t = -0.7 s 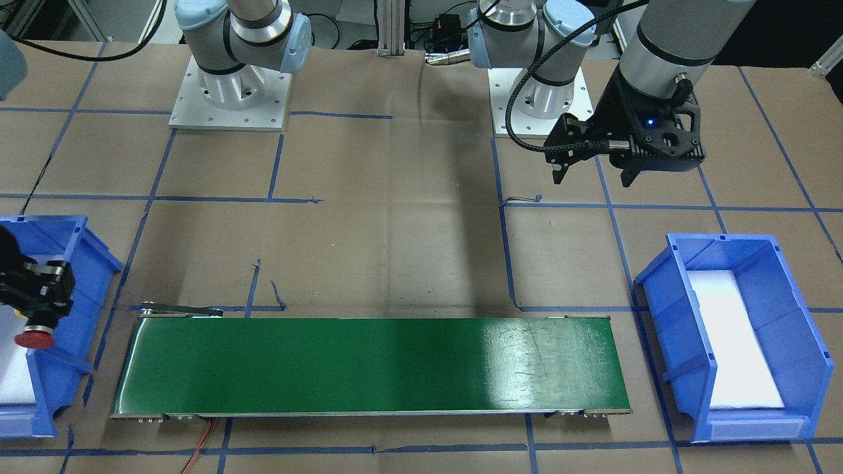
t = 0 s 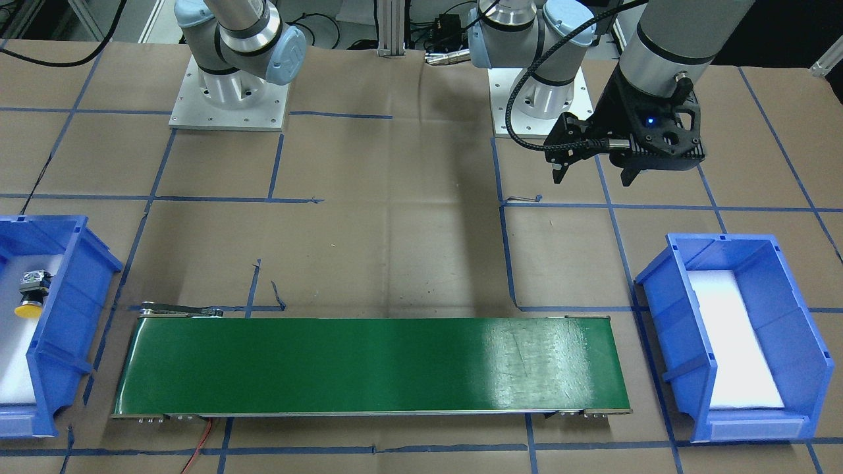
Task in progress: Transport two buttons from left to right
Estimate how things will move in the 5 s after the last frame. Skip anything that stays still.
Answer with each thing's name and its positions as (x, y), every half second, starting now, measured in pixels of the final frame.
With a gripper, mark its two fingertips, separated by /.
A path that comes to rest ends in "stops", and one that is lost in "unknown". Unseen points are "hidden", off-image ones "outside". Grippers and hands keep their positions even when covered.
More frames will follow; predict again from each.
robot's right gripper: outside outside (7, 345)/outside (23, 343)/outside (36, 344)/outside (11, 341)/outside outside (85, 210)/(8, 226) (196, 177)/(125, 182) (268, 165)/(201, 163) (267, 167)/(200, 164)

